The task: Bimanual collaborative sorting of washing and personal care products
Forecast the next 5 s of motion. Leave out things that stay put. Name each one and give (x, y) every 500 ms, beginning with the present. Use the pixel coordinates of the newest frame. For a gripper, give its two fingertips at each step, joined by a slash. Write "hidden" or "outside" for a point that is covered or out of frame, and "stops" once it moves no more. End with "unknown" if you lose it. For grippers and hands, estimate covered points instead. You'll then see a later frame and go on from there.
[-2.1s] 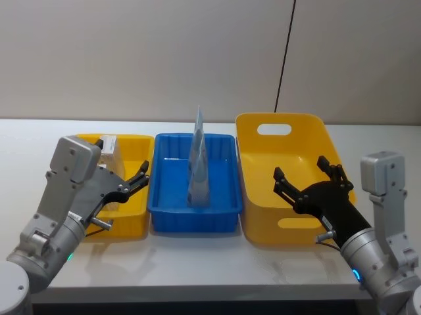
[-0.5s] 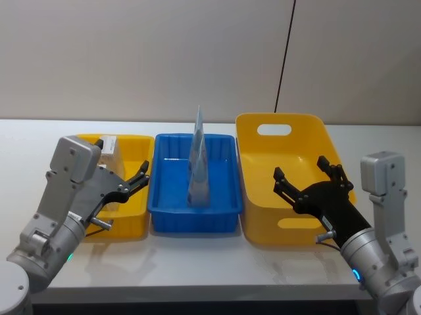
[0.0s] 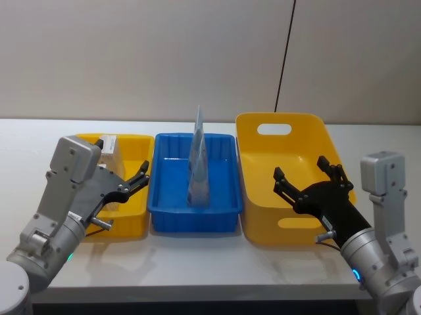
robot's left gripper: (102, 143)/(145, 164) (98, 151)/(140, 170) (87, 163)/(129, 177) (81, 168)/(123, 178) (78, 173)/(119, 182) (77, 174)/(117, 183) (74, 178)/(113, 185) (71, 179)/(110, 186) (75, 178)/(107, 183) (83, 179)/(99, 181) (84, 178)/(98, 181)

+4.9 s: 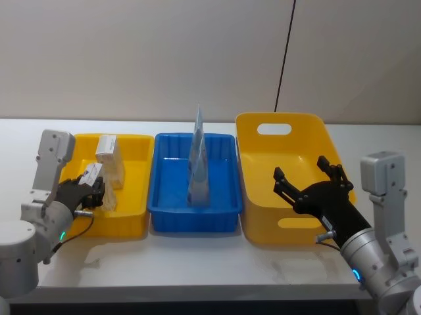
white marbled soap box: (97, 187) (100, 169) (103, 150) (109, 134) (133, 142) (161, 162) (185, 186) (193, 195) (196, 197) stops
robot's left gripper: (84, 179)/(98, 181) (78, 162)/(92, 166) (78, 132)/(93, 137) (95, 117)/(109, 125) (121, 120)/(133, 131) (152, 138)/(161, 152) (180, 162)/(187, 178) (188, 169)/(194, 185) (191, 171)/(196, 187) stops
robot's right gripper: (278, 169)/(320, 157) (278, 169)/(320, 157) (278, 169)/(320, 157) (278, 169)/(320, 157) (278, 169)/(320, 157) (278, 169)/(320, 157) (278, 169)/(320, 157) (278, 169)/(320, 157) (278, 169)/(320, 157) (275, 170)/(317, 157) (259, 174)/(298, 156)

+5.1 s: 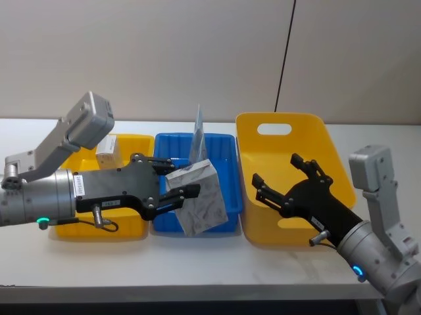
white marbled soap box: (197, 197) (200, 199) (205, 201) (207, 202) (207, 202) (207, 203) (207, 203) (205, 203) (203, 203) (204, 202) (215, 200)
robot's left gripper: (192, 172)/(197, 187) (195, 173)/(200, 190) (202, 176)/(206, 193) (203, 177)/(207, 194) (204, 177)/(208, 194) (204, 177)/(208, 194) (204, 177)/(208, 194) (204, 177)/(208, 194) (204, 177)/(207, 194) (204, 169)/(211, 203) (199, 161)/(210, 208)
robot's right gripper: (256, 175)/(294, 155) (247, 196)/(278, 165) (256, 230)/(275, 190) (251, 221)/(268, 179) (235, 223)/(250, 178) (217, 227)/(231, 182) (198, 228)/(211, 182) (190, 224)/(200, 189) (191, 215)/(196, 197) (191, 211)/(197, 195) (202, 210)/(208, 194)

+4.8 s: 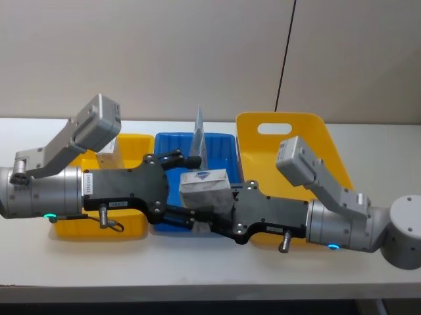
white marbled soap box: (207, 201) (228, 199) (249, 184) (271, 169) (292, 156) (310, 146) (318, 140) (310, 133) (305, 140) (307, 171) (310, 187)
robot's left gripper: (201, 163)/(211, 210) (191, 154)/(204, 199) (170, 137)/(192, 175) (155, 126)/(181, 159) (150, 123)/(178, 154) stops
robot's right gripper: (195, 210)/(201, 194) (216, 209)/(223, 194) (238, 194)/(247, 181) (259, 174)/(271, 164) (280, 159)/(294, 152) (299, 151)/(314, 146) (312, 144)/(327, 142) (305, 138)/(320, 136) (296, 133)/(310, 130) (284, 133)/(317, 127) (279, 134)/(320, 126)

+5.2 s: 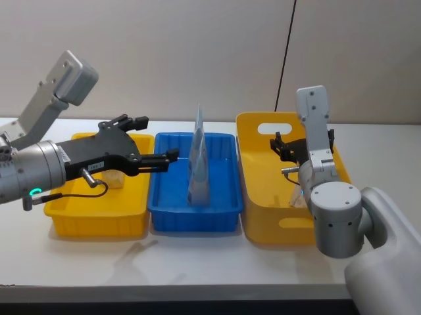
robot's right gripper: (279, 134)/(320, 126) (279, 133)/(320, 126) (279, 133)/(320, 125) (276, 133)/(316, 123) (273, 132)/(313, 117) (256, 145)/(295, 128) (232, 159)/(270, 140) (213, 167)/(250, 145) (200, 167)/(235, 145) (185, 170)/(220, 148) (182, 169)/(217, 150)

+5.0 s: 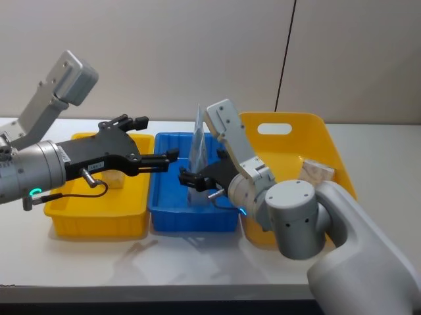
light blue refill pouch: (199, 176) (199, 176) (199, 176) (195, 174) (196, 171) (204, 153) (224, 122) (258, 93) (287, 76) (288, 119) (281, 171)
robot's right gripper: (182, 169)/(217, 150) (179, 167)/(214, 151) (185, 163)/(206, 154) (194, 160)/(198, 158) (196, 159)/(198, 158) (206, 138)/(208, 138) (227, 97)/(229, 96) (268, 55)/(270, 55) (304, 58)/(306, 58) (303, 89)/(305, 89) (298, 108)/(306, 107)

